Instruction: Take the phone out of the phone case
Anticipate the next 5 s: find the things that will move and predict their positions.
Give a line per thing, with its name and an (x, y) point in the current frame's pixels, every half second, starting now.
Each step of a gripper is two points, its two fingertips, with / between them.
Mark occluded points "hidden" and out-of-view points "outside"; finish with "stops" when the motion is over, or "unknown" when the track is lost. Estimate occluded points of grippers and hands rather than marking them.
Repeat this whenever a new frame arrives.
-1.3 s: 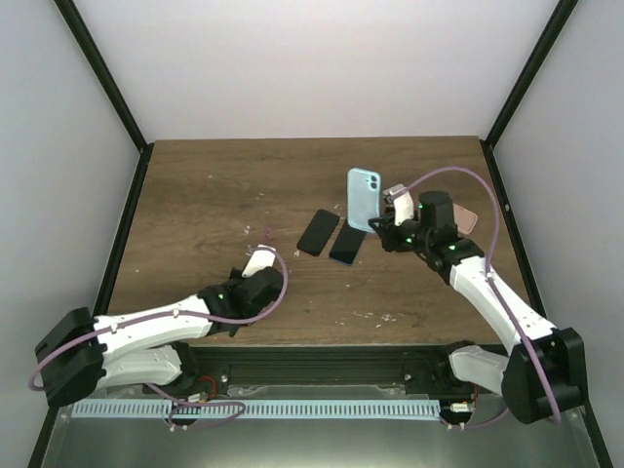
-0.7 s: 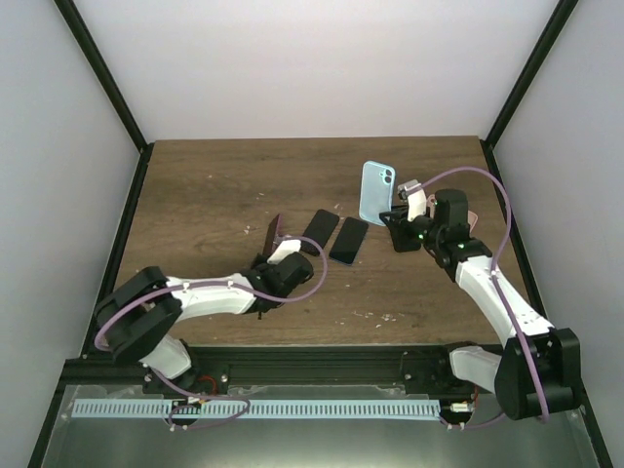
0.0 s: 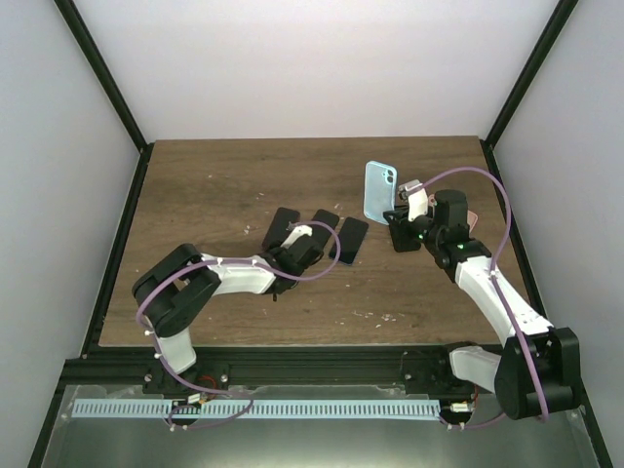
light blue phone case: (379, 193) (382, 195) (381, 211) (399, 205) (393, 208) (391, 231) (395, 235) stops
robot's left gripper: (280, 243)/(288, 247) (282, 238)/(297, 244) (262, 197)/(283, 205) (243, 202)/(263, 209) (242, 202)/(263, 209) (243, 202)/(264, 209) (243, 202)/(263, 209) (241, 202)/(263, 210) (221, 200)/(252, 204) (205, 192)/(240, 190) (198, 191)/(233, 186)
robot's right gripper: (386, 213)/(388, 212) (387, 214)/(389, 213) (393, 227)/(396, 226) (408, 225)/(410, 224) (404, 226)/(407, 225) (405, 247)/(407, 246) (403, 253)/(416, 249) (403, 224)/(417, 219) (406, 161)/(440, 148) (404, 184)/(437, 180) (409, 168)/(441, 169)

